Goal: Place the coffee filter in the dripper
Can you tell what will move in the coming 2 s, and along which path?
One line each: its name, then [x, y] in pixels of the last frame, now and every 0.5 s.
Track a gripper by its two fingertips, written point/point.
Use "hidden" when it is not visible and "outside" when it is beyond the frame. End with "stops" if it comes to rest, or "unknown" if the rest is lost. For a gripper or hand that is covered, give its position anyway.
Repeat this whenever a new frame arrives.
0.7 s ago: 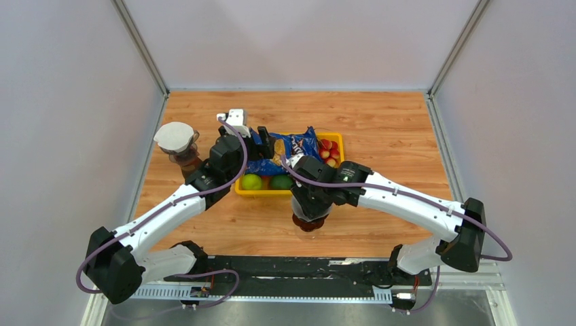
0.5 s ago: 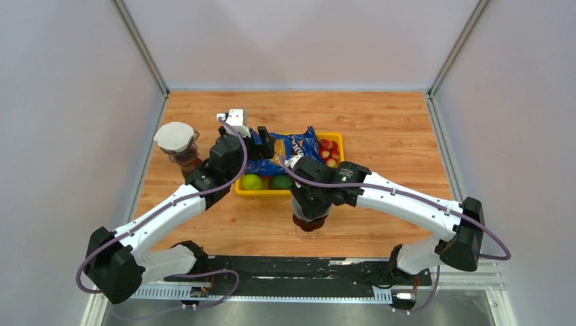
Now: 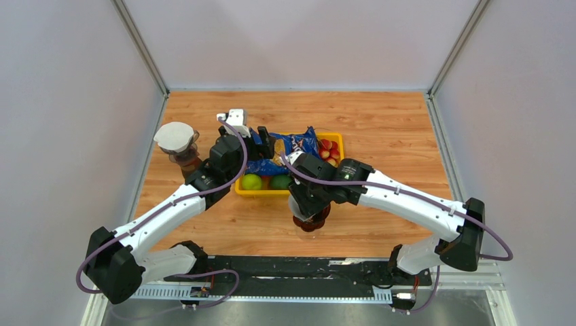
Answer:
robot's right gripper: [303, 211]/[311, 205] [303, 209]/[312, 203] [301, 201]/[312, 193] [316, 163]/[347, 152] [384, 138]/[412, 148]

